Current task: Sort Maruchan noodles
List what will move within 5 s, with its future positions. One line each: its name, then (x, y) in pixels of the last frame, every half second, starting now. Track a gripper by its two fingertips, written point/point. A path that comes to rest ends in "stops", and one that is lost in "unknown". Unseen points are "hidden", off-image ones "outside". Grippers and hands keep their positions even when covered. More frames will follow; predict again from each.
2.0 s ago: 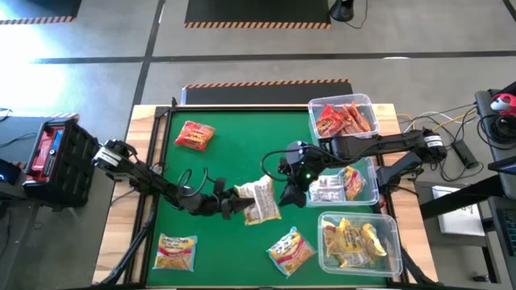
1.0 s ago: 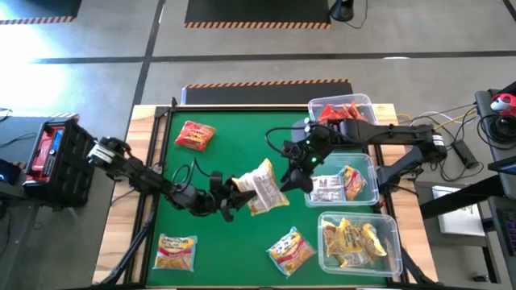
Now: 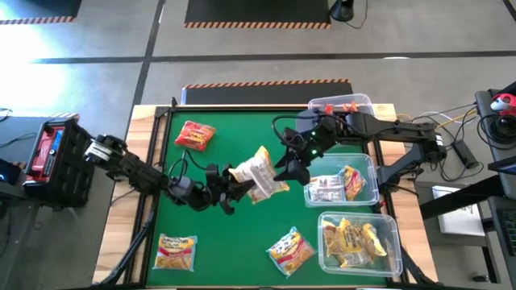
yellow and white noodle packet: (260, 176) (261, 169) (262, 164) (262, 164) (267, 163) (282, 160) (302, 172) (325, 208) (347, 244) (342, 254) (342, 258)
robot's left gripper: (257, 175)/(257, 180) (260, 164)/(260, 170) (264, 164)/(265, 170) (263, 161)/(265, 168) (262, 157)/(266, 167) (264, 162)/(268, 171) (264, 177)/(269, 182) stops
robot's right gripper: (275, 178)/(276, 167) (273, 177)/(272, 166) (273, 179)/(270, 167) (272, 175)/(271, 170) (276, 173)/(276, 168) (288, 165)/(288, 160) (313, 177)/(313, 172) (333, 217)/(333, 212) (361, 252)/(359, 245) (363, 254)/(361, 242) (355, 239)/(351, 229)

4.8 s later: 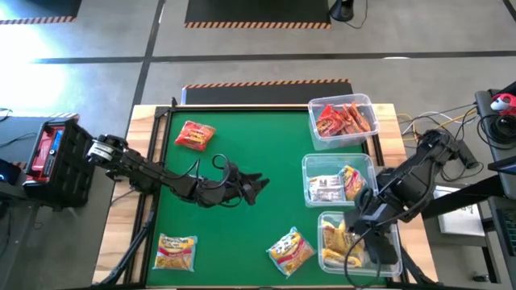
red noodle packet: (194, 135) (194, 135) (194, 136) (194, 136) (204, 138) (229, 141) (226, 144) (226, 143) (225, 143) (240, 145) (244, 145)
robot's left gripper: (263, 174)/(269, 179) (260, 166)/(267, 171) (241, 153)/(250, 158) (200, 127)/(210, 131) (196, 133)/(206, 134) (230, 136)/(239, 141) (227, 141)/(234, 145) (207, 145)/(215, 145) (212, 147)/(219, 144) (228, 147)/(234, 145) (229, 146)/(235, 143)
robot's right gripper: (366, 250)/(363, 238) (326, 211)/(324, 200) (282, 136)/(288, 128) (264, 122)/(271, 114) (277, 93)/(284, 87) (271, 104)/(275, 97) (282, 103)/(288, 97) (265, 112)/(270, 106) (260, 122)/(263, 117) (257, 131)/(260, 127) (258, 135)/(262, 132)

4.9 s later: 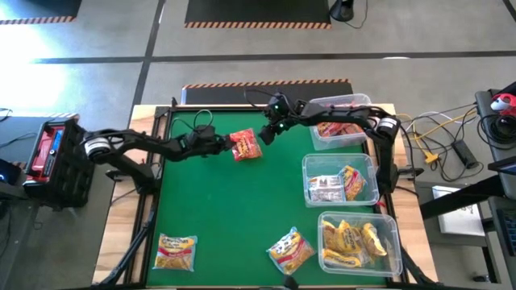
red noodle packet: (244, 145) (244, 145) (244, 145) (250, 145) (256, 146) (260, 146) (262, 147) (263, 148) (264, 150) stops
robot's left gripper: (231, 145)/(237, 143) (225, 147)/(231, 145) (228, 146)/(234, 144) (235, 144)/(240, 142) (239, 145)/(245, 143) (245, 147)/(251, 146) (249, 146)/(256, 145) (253, 148)/(260, 147) (255, 147)/(260, 147) (256, 151)/(259, 151) (256, 150)/(257, 150)
robot's right gripper: (258, 135)/(262, 131) (257, 139)/(260, 136) (258, 139)/(262, 135) (259, 140)/(263, 137) (262, 143)/(266, 139) (266, 146)/(270, 142) (265, 146)/(269, 142) (265, 146)/(269, 142) (265, 146)/(269, 142) (270, 138)/(274, 134) (275, 137)/(280, 134)

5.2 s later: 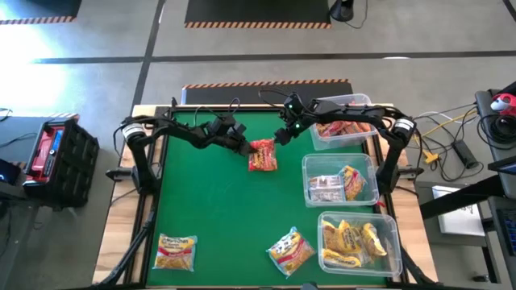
red noodle packet: (262, 155) (263, 156) (265, 158) (266, 154) (268, 144) (281, 123) (296, 102) (313, 96) (325, 104) (324, 116) (322, 122)
robot's left gripper: (257, 151)/(257, 151) (257, 157)/(257, 157) (261, 152)/(261, 152) (262, 150)/(263, 151) (258, 144)/(260, 145) (255, 131)/(257, 130) (255, 130)/(257, 129) (255, 130)/(257, 130) (255, 131)/(257, 130) (257, 134)/(259, 133) (259, 138)/(261, 139)
robot's right gripper: (275, 141)/(280, 138) (270, 149)/(273, 146) (267, 153)/(269, 152) (267, 152)/(268, 151) (270, 137)/(272, 136) (281, 124)/(283, 121) (295, 96)/(298, 93) (312, 92)/(315, 88) (327, 104)/(332, 101) (327, 118)/(333, 114) (322, 105)/(328, 102)

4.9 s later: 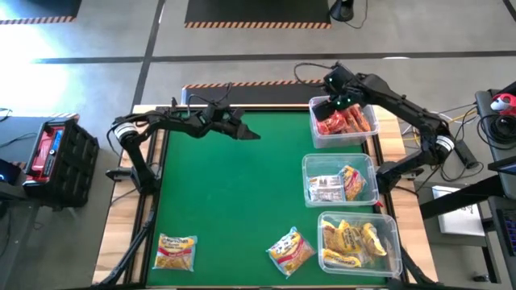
robot's left gripper: (259, 138)/(261, 138) (262, 145)/(264, 144) (274, 125)/(275, 124) (283, 154)/(283, 154) (268, 225)/(269, 229) (253, 245)/(256, 250) (253, 251)/(255, 256) (247, 258)/(250, 263) (245, 257)/(248, 262) (254, 263)/(257, 268) (255, 262)/(259, 270)
robot's right gripper: (324, 111)/(330, 107) (311, 77)/(315, 75) (316, 99)/(319, 96) (300, 133)/(301, 130) (303, 187)/(302, 182) (301, 232)/(300, 227) (291, 243)/(292, 236) (291, 250)/(290, 244) (289, 249)/(287, 243) (286, 254)/(284, 247) (289, 257)/(287, 251)

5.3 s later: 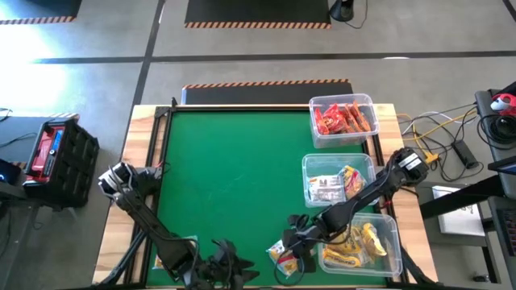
yellow and white noodle packet: (342, 259) (342, 257) (342, 258) (342, 258) (338, 255) (337, 246) stops
blue-edged noodle packet: (291, 252) (291, 252) (291, 252) (290, 252) (289, 253) (287, 252) (281, 239) (275, 222) (270, 200) (268, 191) (268, 191)
robot's left gripper: (255, 265)/(260, 274) (255, 274)/(260, 280) (255, 274)/(260, 281) (255, 274)/(260, 281) (255, 274)/(260, 280) (255, 274)/(260, 280) (255, 273)/(260, 280) (253, 271)/(258, 278) (227, 223)/(235, 228) (205, 194)/(213, 198) (218, 193)/(225, 195)
robot's right gripper: (288, 254)/(287, 248) (292, 257)/(291, 251) (290, 254)/(291, 249) (293, 267)/(293, 261) (286, 267)/(286, 261) (286, 268)/(286, 261) (280, 256)/(280, 250) (268, 227)/(267, 221) (257, 196)/(257, 191) (249, 177)/(251, 172) (275, 179)/(276, 173)

